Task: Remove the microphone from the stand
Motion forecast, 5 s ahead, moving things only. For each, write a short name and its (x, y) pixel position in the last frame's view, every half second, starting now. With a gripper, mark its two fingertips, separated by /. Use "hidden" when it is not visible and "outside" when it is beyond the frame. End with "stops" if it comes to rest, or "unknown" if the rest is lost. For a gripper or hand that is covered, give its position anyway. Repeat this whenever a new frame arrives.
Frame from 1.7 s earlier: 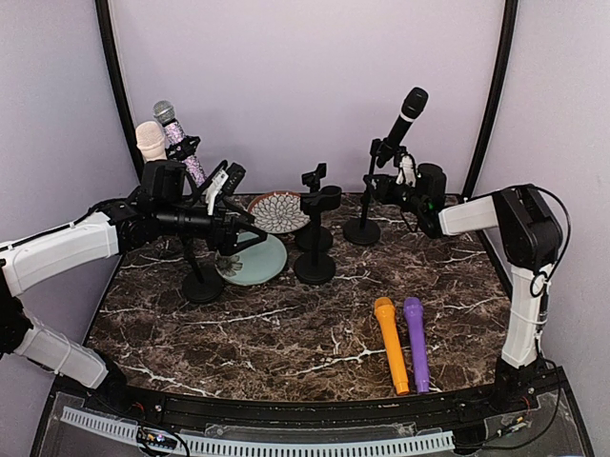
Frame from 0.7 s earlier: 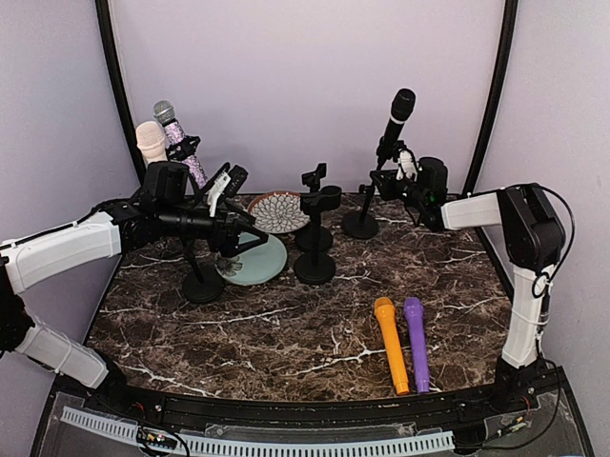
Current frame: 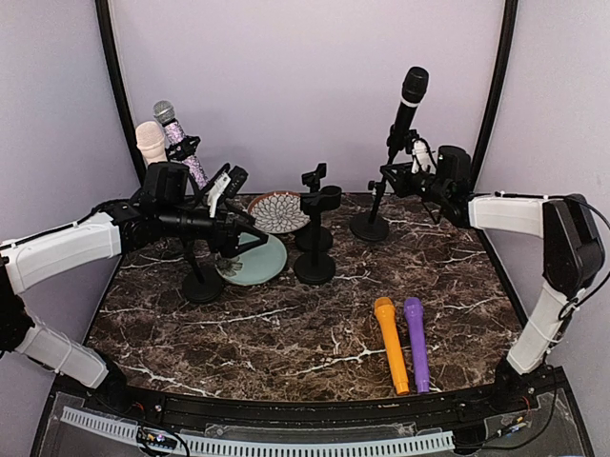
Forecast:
black microphone: (408, 107) (378, 131) (348, 156) (328, 179) (332, 191) (342, 193) (344, 192) (344, 192) (344, 192) (340, 190) (334, 187)
black microphone stand: (378, 193) (354, 230) (330, 267) (312, 289) (304, 291) stops
robot's left gripper: (254, 221)/(266, 238) (255, 222)/(265, 240) (257, 220)/(264, 240) (262, 226)/(265, 246) (271, 235)/(275, 256) (274, 246)/(280, 267) (272, 250)/(281, 268) (274, 256)/(287, 269) (273, 261)/(287, 269) stops
robot's right gripper: (381, 169)/(385, 168) (367, 186)/(370, 185) (327, 233)/(329, 230) (299, 267)/(300, 263) (293, 273)/(295, 264) (295, 277)/(304, 249) (314, 268)/(333, 242) (351, 235)/(372, 216) (332, 246)/(350, 221) (307, 245)/(330, 222) (300, 239)/(329, 215)

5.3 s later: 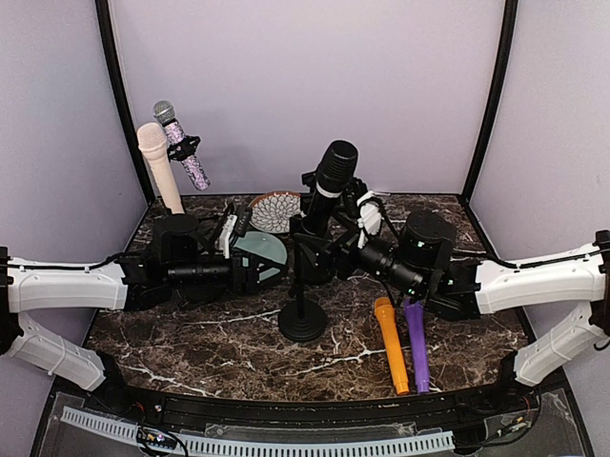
black microphone: (330, 186) (330, 189) (331, 193) (331, 188) (332, 178) (340, 182) (344, 183) (345, 183) (346, 183) (348, 183) (351, 185)
black microphone stand: (301, 288) (305, 288) (308, 288) (310, 287) (312, 284) (312, 284) stops
robot's left gripper: (272, 264)/(287, 270) (272, 264)/(287, 270) (271, 266)/(286, 272) (271, 266)/(285, 272) (275, 270)/(289, 274) (298, 277)/(309, 279) (300, 280)/(308, 281) (303, 282)/(309, 283) (304, 283)/(307, 283) (305, 285)/(308, 284) (306, 288)/(309, 286)
robot's right gripper: (295, 237)/(329, 211) (294, 236)/(328, 208) (295, 234)/(323, 209) (303, 225)/(319, 212) (300, 217)/(316, 205) (306, 221)/(321, 209) (308, 221)/(323, 210) (308, 221)/(323, 210) (309, 221)/(324, 210) (310, 222)/(325, 211) (314, 224)/(330, 213)

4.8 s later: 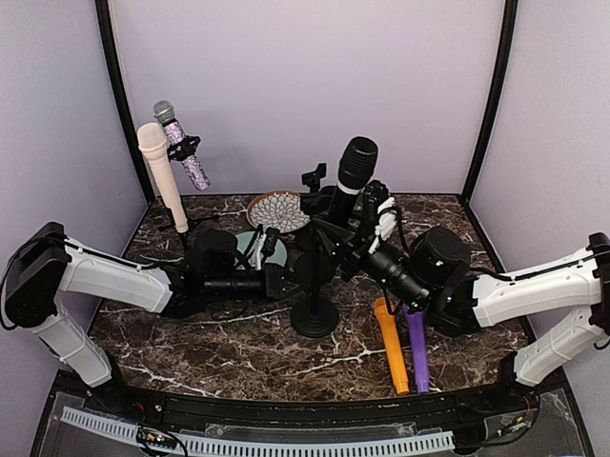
robot's left gripper: (306, 286)/(309, 285) (306, 289)/(309, 287) (296, 289)/(310, 288) (302, 276)/(313, 280) (305, 287)/(314, 287) (310, 289)/(314, 288) (313, 291)/(315, 289) (316, 292)/(318, 290) (304, 293)/(319, 291) (295, 263)/(310, 282) (311, 275)/(322, 306)
robot's right gripper: (313, 223)/(328, 212) (315, 226)/(330, 214) (316, 225)/(331, 214) (316, 225)/(331, 213) (316, 225)/(331, 213) (317, 224)/(332, 213) (318, 224)/(333, 213) (321, 225)/(337, 213) (317, 236)/(343, 217) (324, 240)/(359, 216) (330, 237)/(366, 214)

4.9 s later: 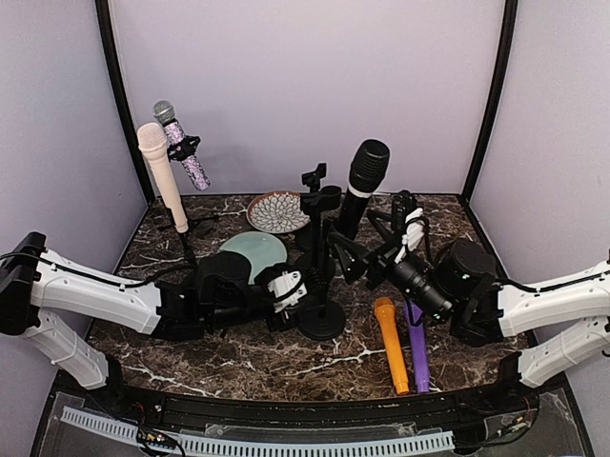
robot's left gripper: (311, 274)/(322, 306) (312, 277)/(321, 308) (314, 282)/(321, 304) (315, 281)/(321, 299) (314, 282)/(317, 292) (313, 277)/(322, 297) (315, 279)/(324, 298) (317, 279)/(323, 291) (314, 282)/(322, 293) (313, 287)/(323, 296) (308, 282)/(322, 296)
robot's right gripper: (330, 236)/(367, 214) (318, 234)/(353, 213) (317, 230)/(345, 213) (319, 228)/(342, 215) (321, 232)/(342, 219) stops

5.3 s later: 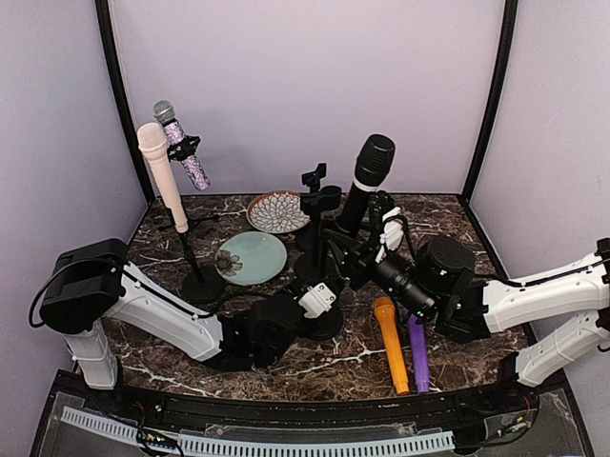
robot's left gripper: (308, 276)/(324, 294) (312, 278)/(322, 289) (315, 285)/(323, 293) (310, 286)/(318, 291) (298, 294)/(315, 304) (297, 279)/(315, 289) (297, 285)/(315, 295) (303, 290)/(312, 295) (305, 292)/(310, 295) (306, 294)/(310, 294) (294, 290)/(308, 293)

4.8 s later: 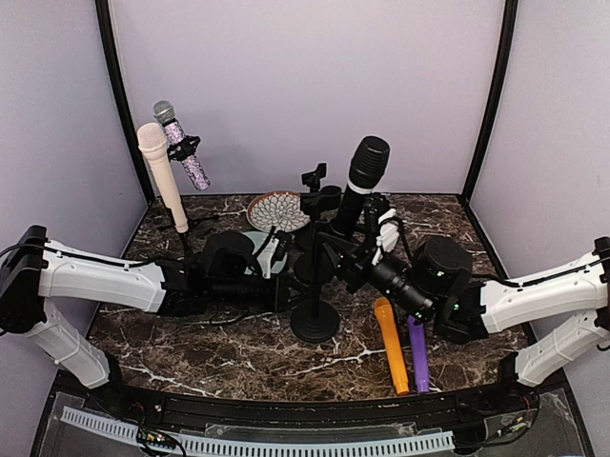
black microphone: (360, 187) (363, 188) (360, 188) (360, 187) (361, 188) (359, 191) (358, 193) (358, 193) (358, 195) (357, 200) (356, 202)
robot's left gripper: (306, 294)/(310, 294) (282, 273)/(300, 279) (279, 269)/(298, 276) (282, 263)/(299, 270) (290, 274)/(305, 281) (302, 293)/(313, 297) (309, 292)/(312, 293) (311, 295)/(313, 294) (314, 297)/(316, 295) (305, 307)/(317, 301) (296, 289)/(311, 291)
robot's right gripper: (320, 235)/(335, 225) (323, 238)/(339, 227) (315, 249)/(348, 225) (323, 239)/(346, 223) (325, 239)/(340, 227) (323, 246)/(337, 234) (323, 246)/(337, 234) (323, 246)/(337, 234) (324, 246)/(338, 234) (327, 255)/(341, 243) (322, 273)/(352, 247)

